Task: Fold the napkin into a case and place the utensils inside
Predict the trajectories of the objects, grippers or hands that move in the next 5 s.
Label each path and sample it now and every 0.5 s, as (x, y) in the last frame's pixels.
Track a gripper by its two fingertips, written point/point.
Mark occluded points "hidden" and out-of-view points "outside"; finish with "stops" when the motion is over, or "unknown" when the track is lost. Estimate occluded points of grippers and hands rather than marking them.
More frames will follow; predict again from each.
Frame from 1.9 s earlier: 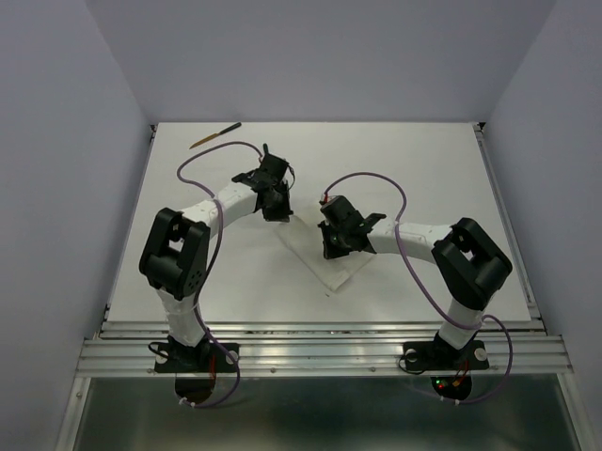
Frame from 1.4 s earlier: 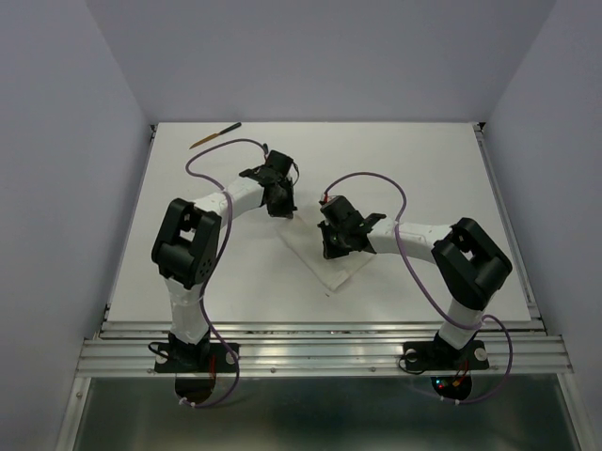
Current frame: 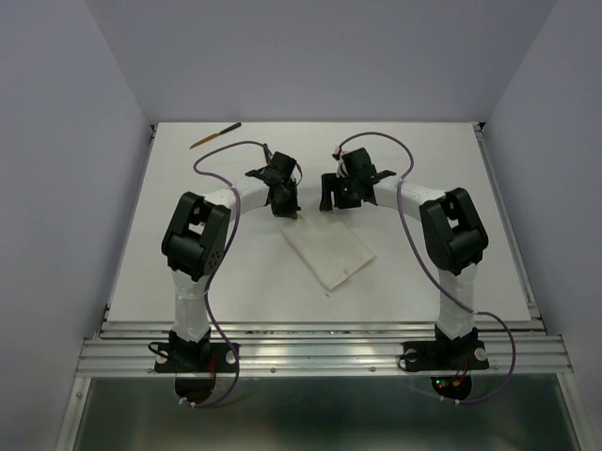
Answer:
white cloth napkin: (325, 245) (325, 245) (325, 246) (322, 247) (321, 248) (319, 250) (318, 251) (317, 252) (315, 251) (314, 251) (311, 249)
robot's right gripper: (320, 209)/(336, 207) (316, 209)/(326, 208) (320, 211)/(320, 211) (315, 211)/(315, 211) (307, 213)/(307, 213) (299, 214)/(299, 214) (298, 220)/(298, 220) (300, 219)/(300, 219) (301, 218)/(301, 218) (302, 217)/(302, 217) (308, 215)/(308, 215)

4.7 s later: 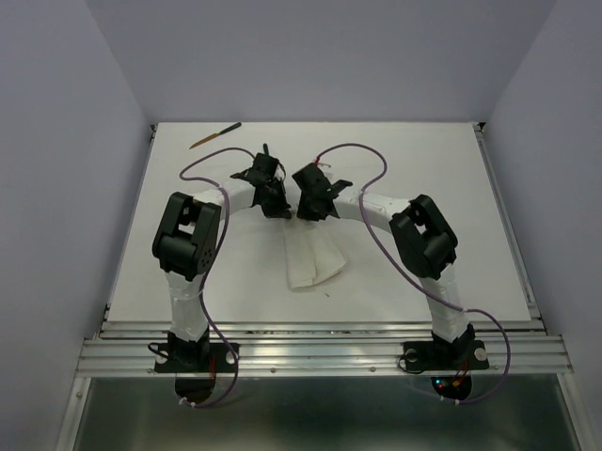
robot's left gripper: (290, 216)/(290, 216) (290, 210)/(290, 210) (282, 245)/(282, 245) (291, 249)/(291, 249) (291, 228)/(291, 228) (293, 232)/(293, 232) (296, 256)/(296, 256) (297, 261)/(297, 261) (291, 275)/(291, 275) (289, 247)/(289, 247) (293, 227)/(293, 227)
robot's right gripper: (304, 216)/(304, 216) (308, 215)/(308, 215) (308, 215)/(308, 215) (309, 215)/(309, 215) (309, 215)/(309, 215) (314, 215)/(314, 215) stops

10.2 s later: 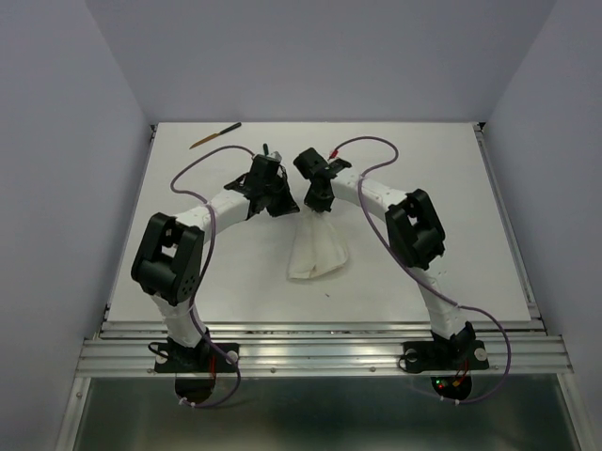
white cloth napkin: (316, 245) (315, 244) (319, 246) (320, 248) (322, 254) (324, 255) (324, 255) (324, 244) stops
robot's left gripper: (298, 210)/(298, 210) (301, 232)/(301, 232) (305, 242)/(305, 242) stops
robot's right gripper: (318, 209)/(318, 209) (325, 210)/(325, 210) (328, 210)/(332, 212) (324, 212)/(345, 219) (329, 216)/(354, 223) (347, 243)/(372, 252) (352, 253)/(367, 260) (347, 235)/(354, 238) (347, 243)/(364, 248) (340, 250)/(359, 255) (345, 252)/(350, 254)

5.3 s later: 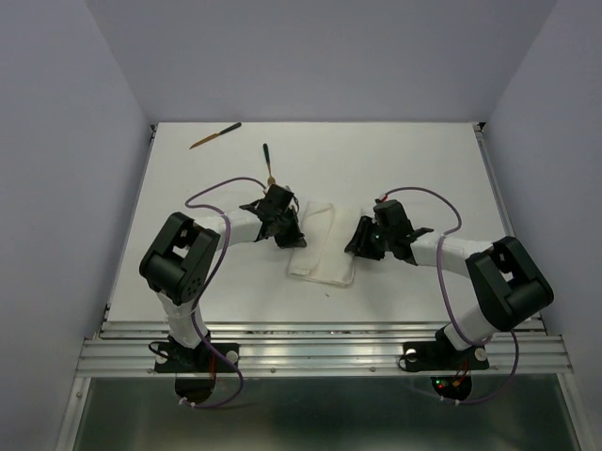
white cloth napkin: (326, 243) (326, 243) (326, 243) (324, 243) (317, 242) (311, 241) stops
robot's left gripper: (305, 244)/(305, 244) (306, 244)/(306, 244) (306, 244)/(306, 244) (306, 244)/(306, 244) (306, 244)/(306, 244) (306, 244)/(306, 244) (305, 245)/(305, 245) (292, 251)/(303, 246) (290, 257)/(313, 248) stops
robot's right gripper: (347, 249)/(356, 252) (349, 250)/(351, 251) (351, 251)/(351, 251) (342, 245)/(342, 245) (323, 241)/(323, 241) (311, 239)/(311, 239) stops

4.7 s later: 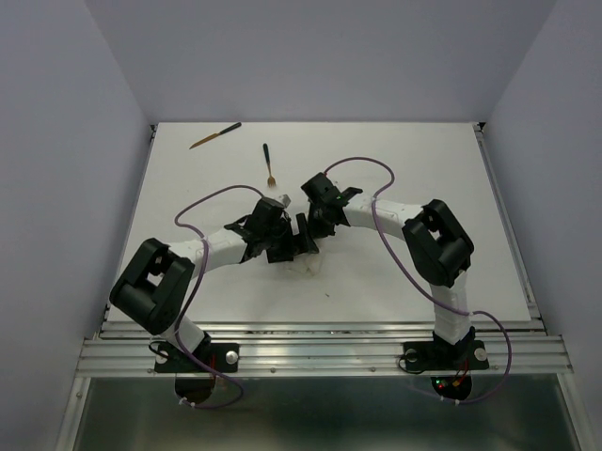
robot's left gripper: (293, 257)/(317, 250) (289, 257)/(306, 252) (292, 257)/(297, 256) (298, 258)/(298, 258) (299, 258)/(299, 258) (300, 259)/(300, 259) (300, 259)/(300, 259) (296, 259)/(302, 258) (288, 242)/(288, 242) (303, 224)/(303, 224) (306, 231)/(306, 231)
robot's right gripper: (311, 235)/(311, 235) (311, 235)/(311, 235) (311, 235)/(311, 235) (306, 219)/(325, 221) (320, 215)/(330, 217) (316, 211)/(329, 213) (322, 214)/(323, 214) (322, 213)/(322, 213) (320, 213)/(320, 213) (316, 214)/(316, 214) (314, 213)/(314, 213)

